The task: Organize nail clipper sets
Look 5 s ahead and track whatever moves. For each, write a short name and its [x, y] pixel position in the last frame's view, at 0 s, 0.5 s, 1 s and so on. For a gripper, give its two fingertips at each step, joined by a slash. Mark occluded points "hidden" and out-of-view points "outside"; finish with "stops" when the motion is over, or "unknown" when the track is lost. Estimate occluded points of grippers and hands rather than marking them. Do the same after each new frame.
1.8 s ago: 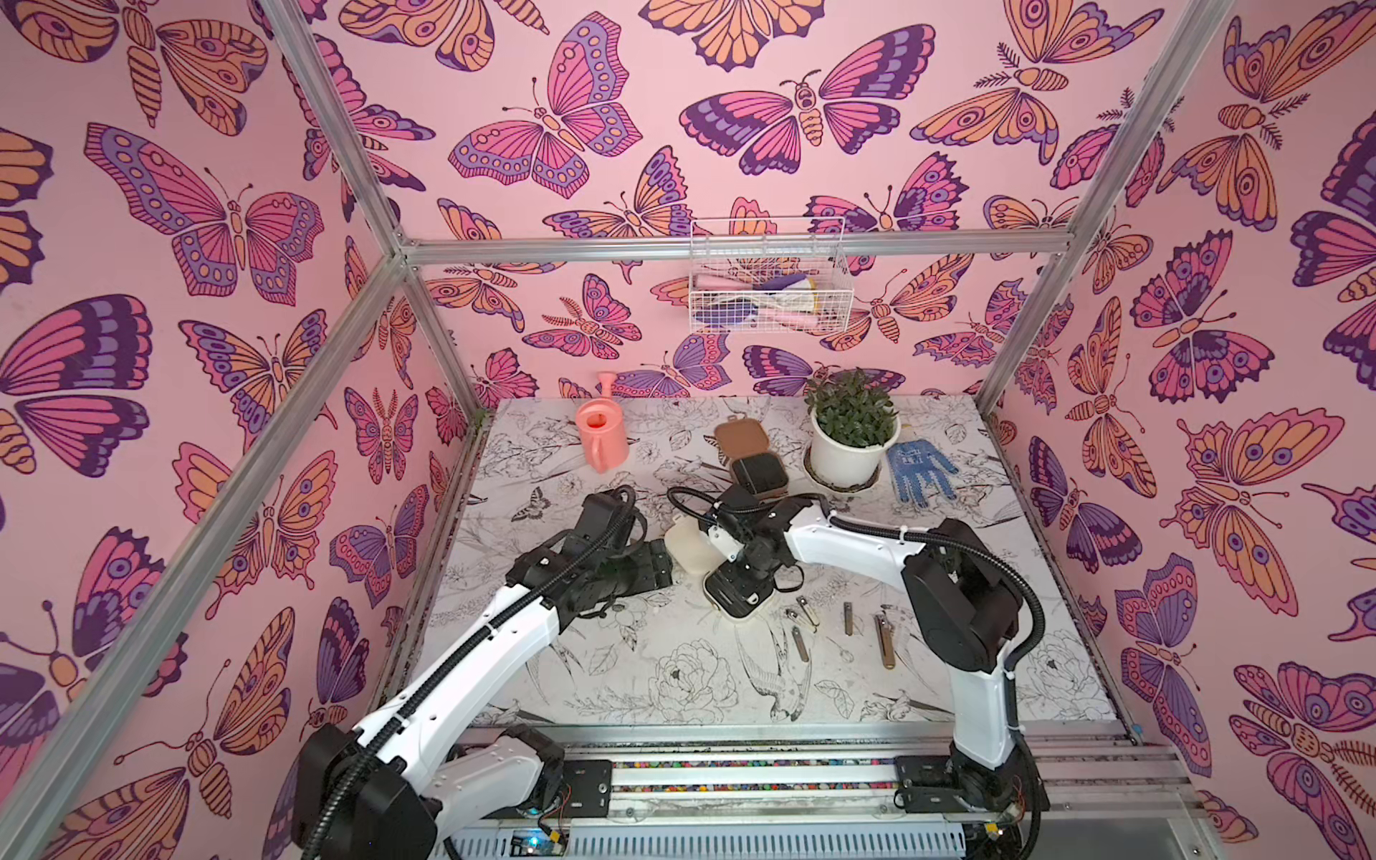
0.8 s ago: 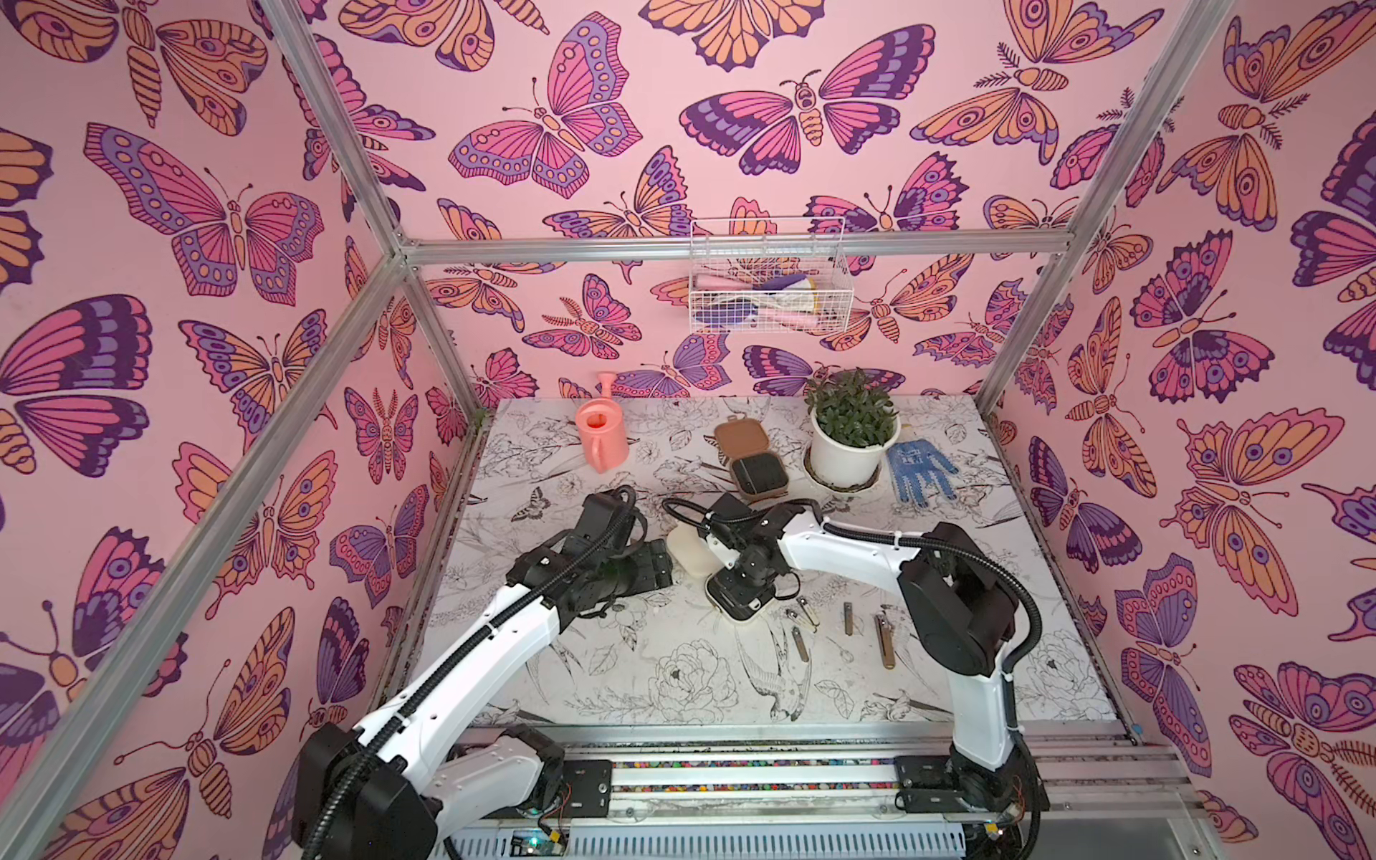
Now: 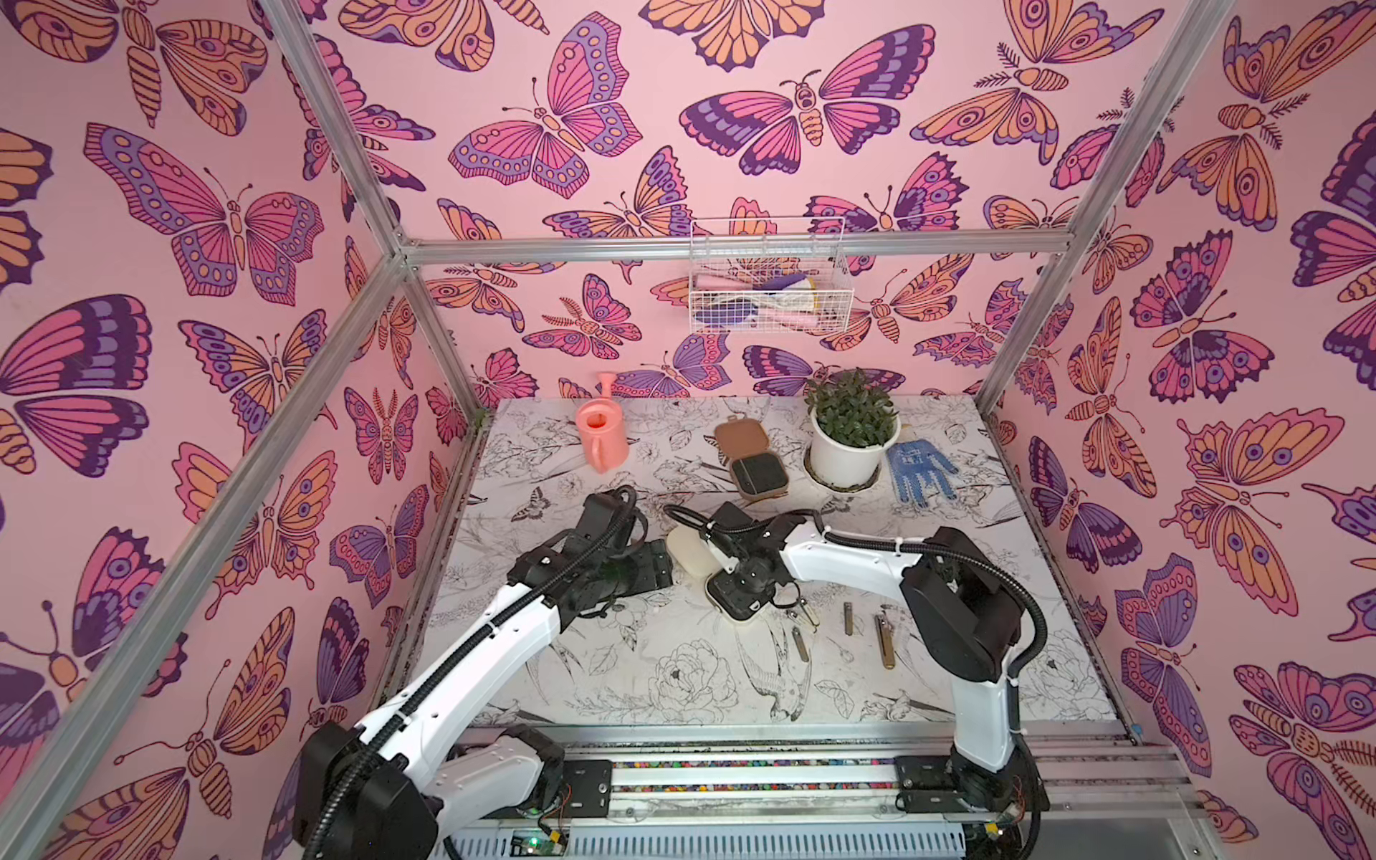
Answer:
robot's left gripper: [626, 574]/[671, 564] [626, 574]/[671, 564] [626, 574]/[671, 564] [626, 574]/[671, 564] [626, 574]/[671, 564] [626, 574]/[671, 564] [626, 574]/[671, 564] [629, 576]/[674, 565] [656, 609]/[700, 599] stops
robot's right gripper: [733, 595]/[740, 590] [728, 591]/[734, 586] [727, 589]/[735, 582] [726, 590]/[739, 580] [729, 588]/[736, 583] [732, 593]/[735, 591] [733, 593]/[734, 593] [733, 592]/[734, 591] [776, 592]/[785, 585] [779, 617]/[790, 608] [781, 617]/[791, 608]

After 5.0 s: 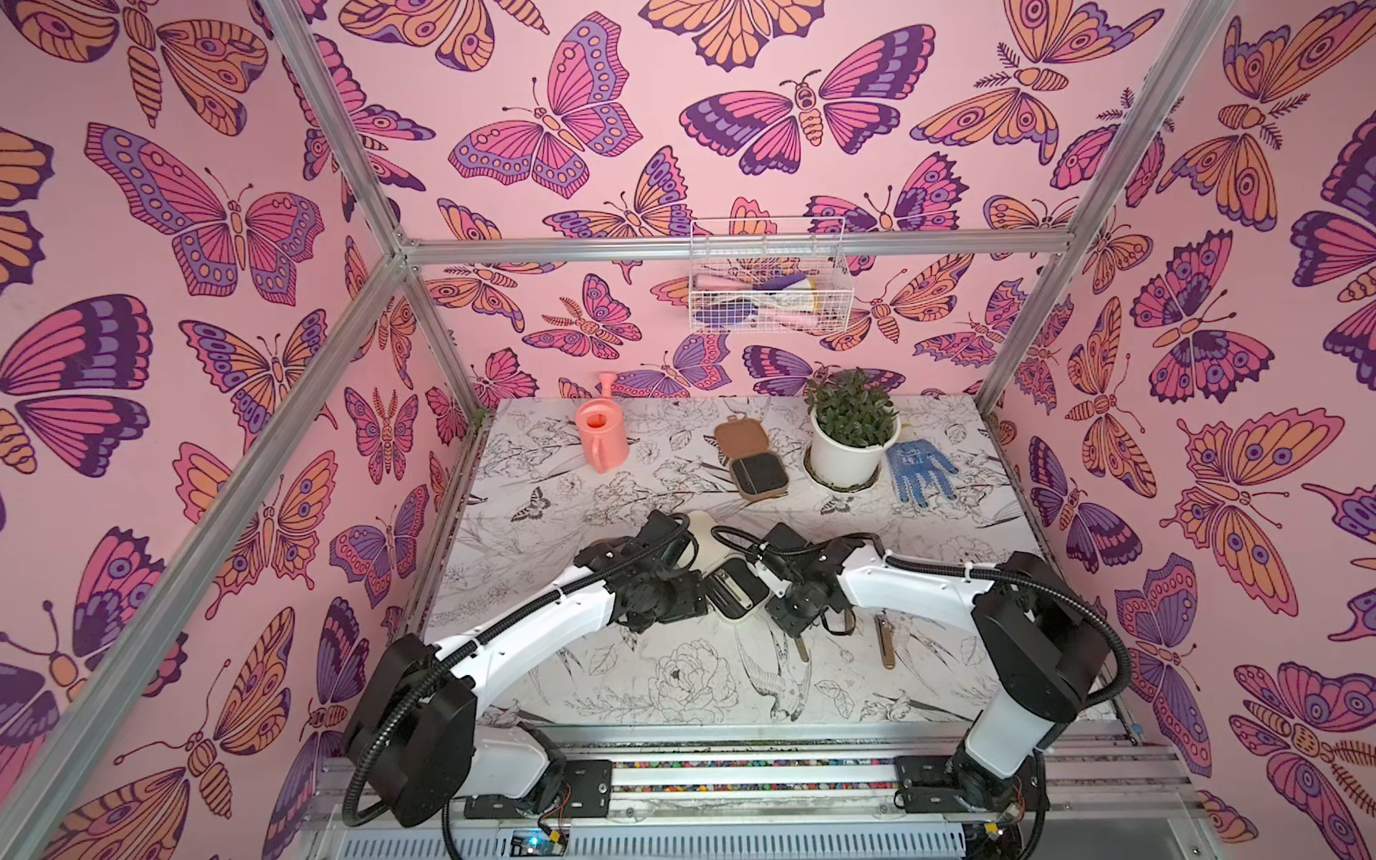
small silver nail clipper: hidden hidden hidden [783, 603] [783, 600] [783, 598] [781, 595] [765, 590] [751, 586] stops
robot's right gripper: [781, 617]/[791, 608] [784, 620]/[793, 611] [785, 616]/[789, 612] [780, 585]/[787, 581] [781, 588]/[790, 583] [784, 591]/[793, 586] [790, 593]/[795, 591] [755, 574]/[759, 571] [747, 588]/[751, 585] stops

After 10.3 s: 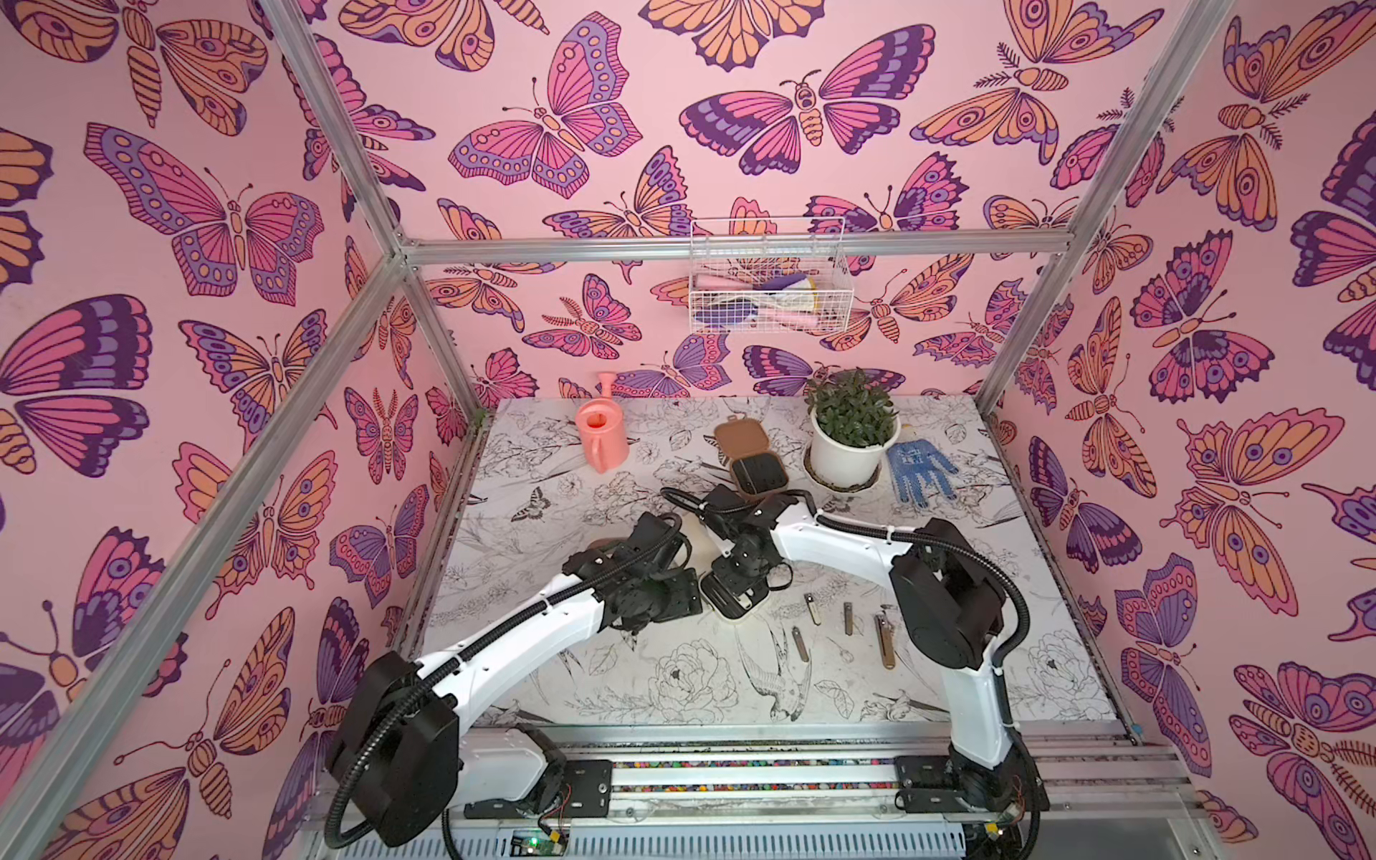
robot's right gripper: [733, 579]/[737, 576] [733, 578]/[735, 576] [733, 579]/[735, 578] [733, 580]/[735, 579] [733, 581]/[735, 580] [734, 582]/[735, 581] [727, 573]/[734, 569] [766, 568]/[782, 561] [800, 611]/[821, 602] stops

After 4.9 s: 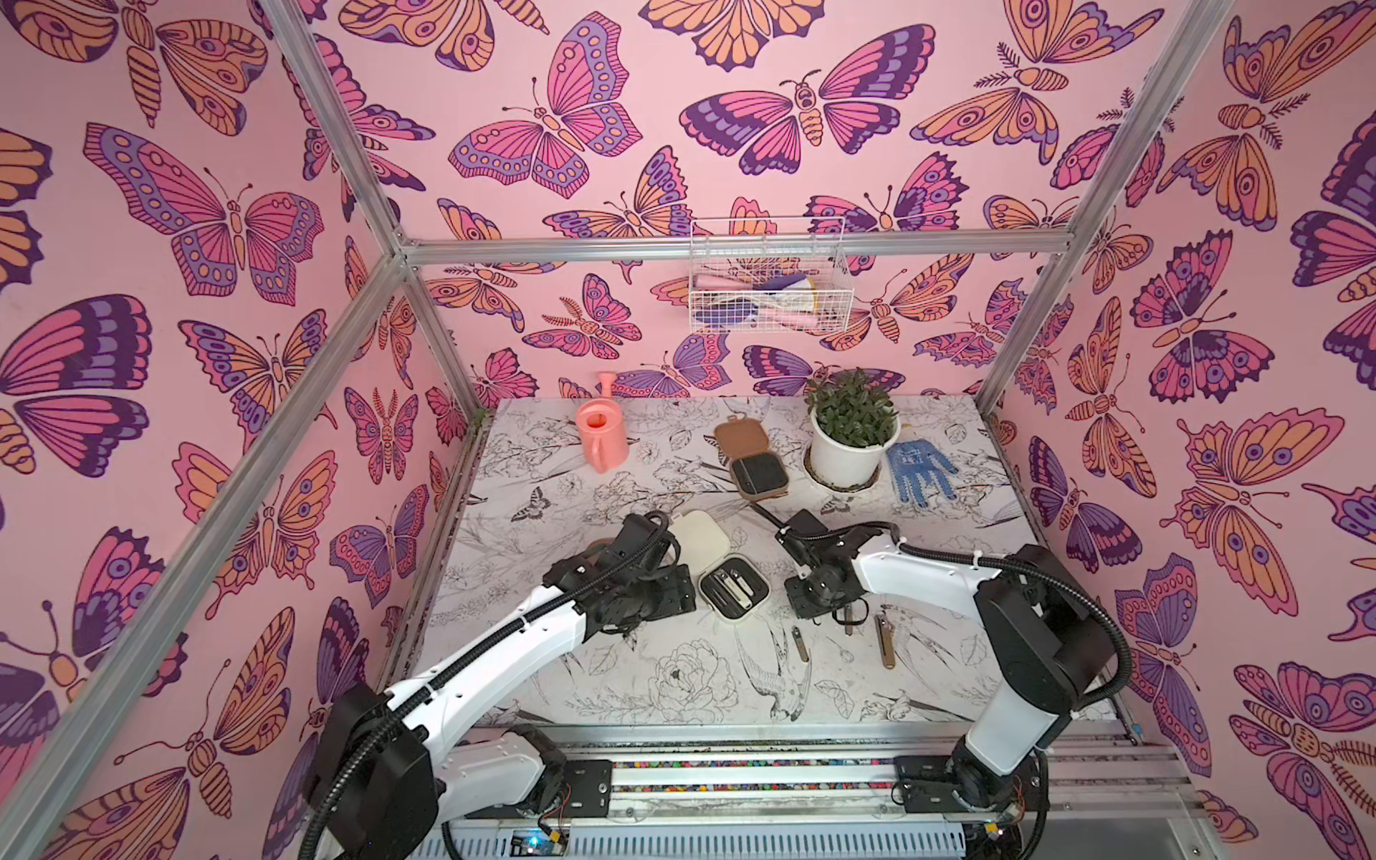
slim silver nail clipper: [811, 611] [797, 600] [782, 589] [757, 580] stops
robot's right gripper: [800, 606]/[812, 602] [803, 607]/[809, 605] [798, 594]/[803, 592] [749, 568]/[753, 565] [741, 574]/[745, 571] stops

